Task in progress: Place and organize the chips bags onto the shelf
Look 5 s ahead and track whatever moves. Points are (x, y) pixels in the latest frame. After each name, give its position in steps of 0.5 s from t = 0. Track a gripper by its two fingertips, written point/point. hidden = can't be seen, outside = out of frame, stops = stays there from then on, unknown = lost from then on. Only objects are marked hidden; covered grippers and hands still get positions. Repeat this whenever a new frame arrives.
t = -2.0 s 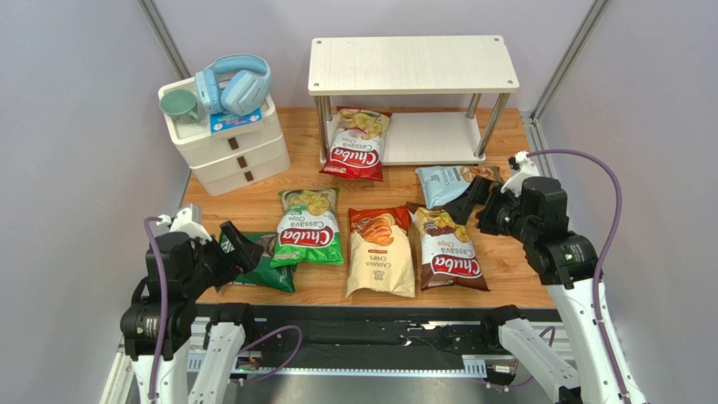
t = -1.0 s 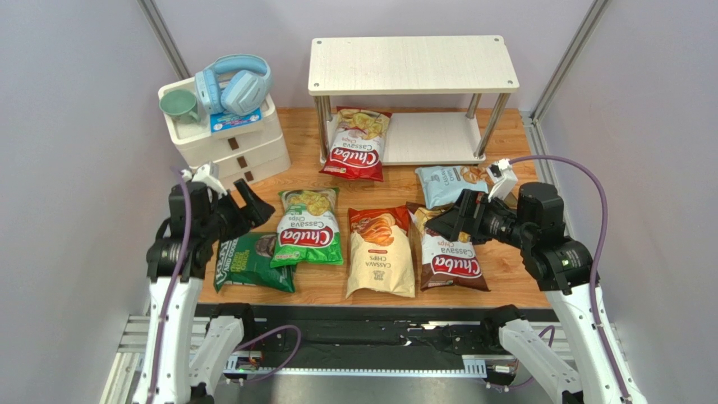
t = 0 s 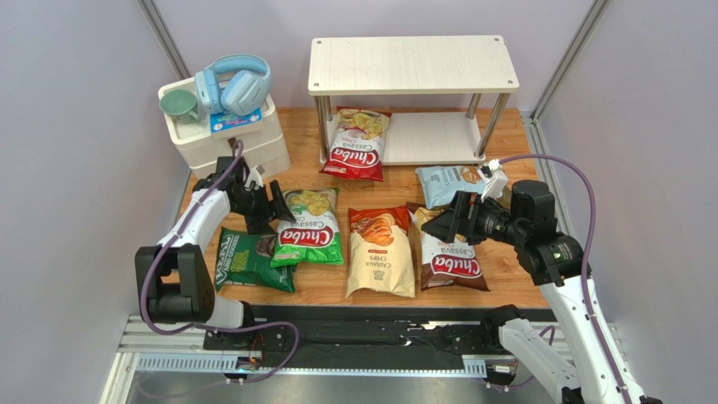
bright green Chuba chips bag: (307, 227) (312, 226) (316, 222) (318, 220) (321, 230) (317, 232) (312, 233) (311, 233) (310, 233) (310, 229) (343, 211)
robot's left gripper: (275, 231)/(294, 221) (293, 232)/(297, 229) (299, 225)/(299, 225) (297, 212)/(297, 212) (301, 232)/(301, 232) (298, 237)/(298, 237) (300, 238)/(300, 238) (300, 238)/(300, 238) (300, 239)/(300, 239) (300, 246)/(300, 246) (283, 224)/(296, 219)
robot's right gripper: (422, 227)/(444, 226) (422, 225)/(444, 223) (422, 230)/(445, 228) (403, 245)/(429, 241) (348, 251)/(377, 246) (341, 253)/(367, 262) (327, 255)/(352, 269) (319, 245)/(344, 261) (321, 234)/(337, 249) (327, 239)/(327, 239) (355, 211)/(355, 211)

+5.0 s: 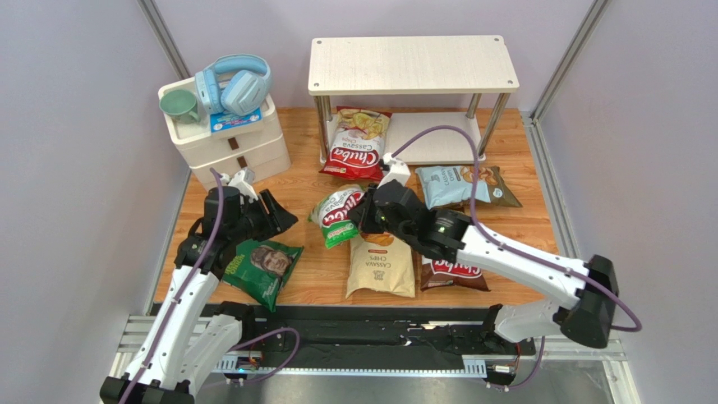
bright green Chuba chips bag: (340, 213) (427, 162) (415, 148) (403, 144) (400, 140) (403, 138) (402, 136) (405, 140) stops
robot's left gripper: (284, 224)/(296, 219) (283, 230)/(295, 225) (283, 231)/(294, 227) (284, 232)/(295, 227) (284, 234)/(293, 230) (284, 234)/(293, 230) (284, 234)/(293, 230) (285, 234)/(294, 231) (290, 233)/(301, 228) (327, 244)/(338, 240) (342, 260)/(355, 253)
robot's right gripper: (351, 213)/(351, 213) (431, 169)/(431, 169) (417, 158)/(417, 158) (405, 153)/(405, 153) (398, 155)/(398, 155) (406, 154)/(406, 154) (402, 150)/(403, 151) (397, 173)/(416, 186) (400, 155)/(421, 167) (419, 181)/(438, 188) (415, 214)/(433, 219)

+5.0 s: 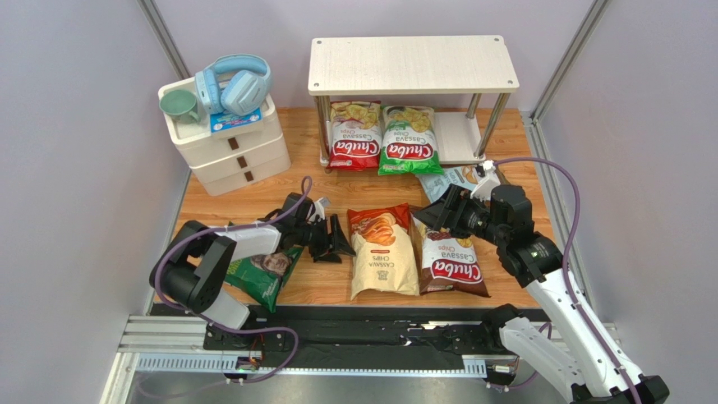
cream and orange cassava chips bag: (383, 251) (385, 250) (387, 250) (388, 250) (379, 247) (351, 213) (328, 211) (319, 216) (312, 214) (308, 216) (325, 224)
robot's left gripper: (342, 260)/(355, 253) (353, 259)/(362, 250) (364, 265)/(373, 255) (373, 260)/(378, 252) (372, 250)/(372, 250) (345, 212)/(345, 212) (321, 218)/(321, 218) (315, 222)/(315, 222) (310, 220)/(310, 220) (306, 225)/(306, 225) (299, 230)/(307, 226)
robot's right gripper: (415, 214)/(433, 219) (415, 217)/(432, 221) (390, 251)/(409, 252) (379, 257)/(396, 258) (374, 249)/(396, 250) (392, 230)/(413, 234) (377, 251)/(394, 264) (350, 235)/(363, 253) (341, 231)/(351, 251) (324, 232)/(333, 248) (330, 230)/(330, 230)

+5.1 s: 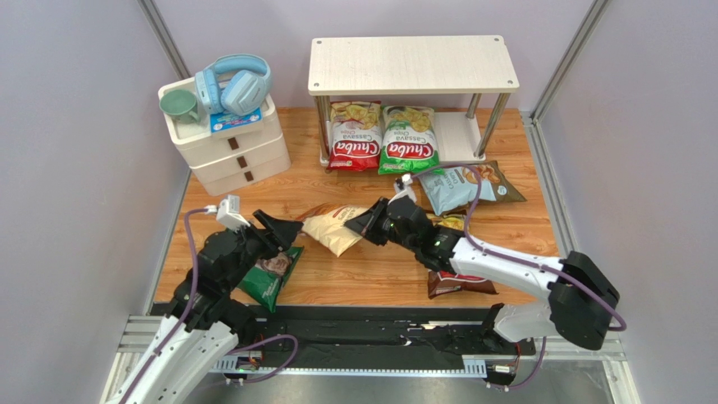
bright green Chuba chips bag: (409, 140) (423, 134) (423, 134) (423, 135) (422, 136) (422, 136) (422, 136) (419, 138) (414, 143) stops
cream and orange cassava chips bag: (333, 227) (397, 159) (428, 151) (433, 146) (440, 133) (438, 126) (448, 126) (454, 130) stops
robot's right gripper: (347, 223)/(347, 223) (408, 158)/(408, 158) (439, 154)/(439, 154) (436, 148)/(436, 148) (444, 134)/(444, 134) (439, 129)/(439, 129) (449, 128)/(449, 128) (457, 131)/(457, 131) (443, 136)/(443, 136) (451, 131)/(451, 131) (458, 143)/(461, 144)

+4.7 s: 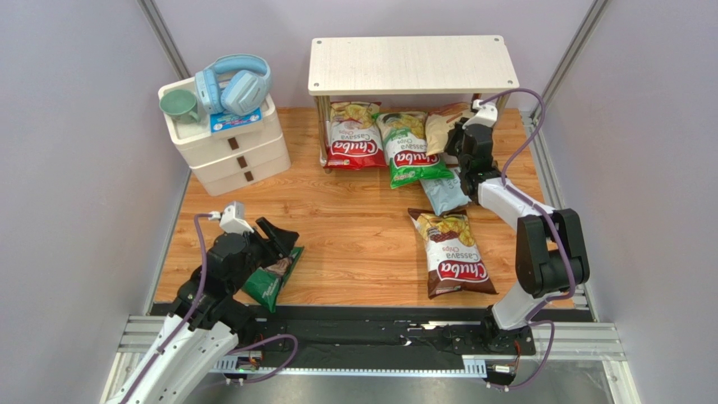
brown Chuba chips bag: (453, 252) (453, 252) (453, 252) (453, 252) (453, 252) (453, 252) (451, 258) (442, 263) (418, 260) (377, 250) (363, 245)
robot's left gripper: (280, 240)/(296, 233) (282, 239)/(298, 232) (286, 238)/(301, 231) (344, 242)/(361, 239) (402, 244)/(416, 238) (418, 245)/(430, 238) (430, 263)/(443, 255) (430, 266)/(430, 266) (400, 268)/(400, 268) (347, 238)/(347, 238) (346, 253)/(346, 253)
robot's right gripper: (453, 132)/(453, 132) (451, 151)/(472, 161) (454, 161)/(475, 171) (476, 194)/(500, 208) (468, 226)/(491, 238) (460, 240)/(479, 251) (452, 245)/(469, 255) (452, 238)/(470, 248) (453, 232)/(472, 242) (438, 227)/(455, 239) (413, 247)/(426, 261)

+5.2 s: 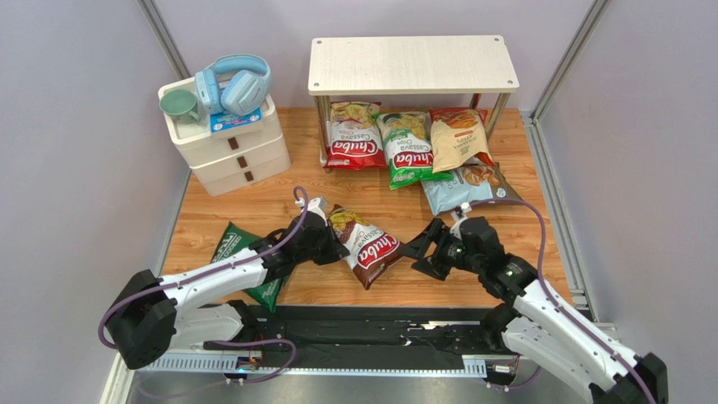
brown Chuba chips bag: (365, 245) (362, 242) (357, 240) (355, 237) (337, 200) (327, 121) (327, 59) (331, 47) (346, 48) (339, 49) (339, 50)
robot's left gripper: (348, 251)/(348, 251) (348, 248)/(348, 248) (346, 249)/(346, 249) (333, 249)/(336, 248) (272, 242)/(285, 234) (280, 252)/(293, 245) (283, 255)/(295, 249) (282, 259)/(293, 254) stops
robot's right gripper: (397, 251)/(411, 265) (381, 250)/(396, 265) (371, 254)/(374, 256) (373, 248)/(373, 248) (358, 215)/(358, 215) (339, 103)/(339, 103) (349, 52)/(349, 52) (355, 63)/(355, 63) (349, 60)/(349, 60) (329, 71)/(349, 80) (330, 81)/(357, 92)

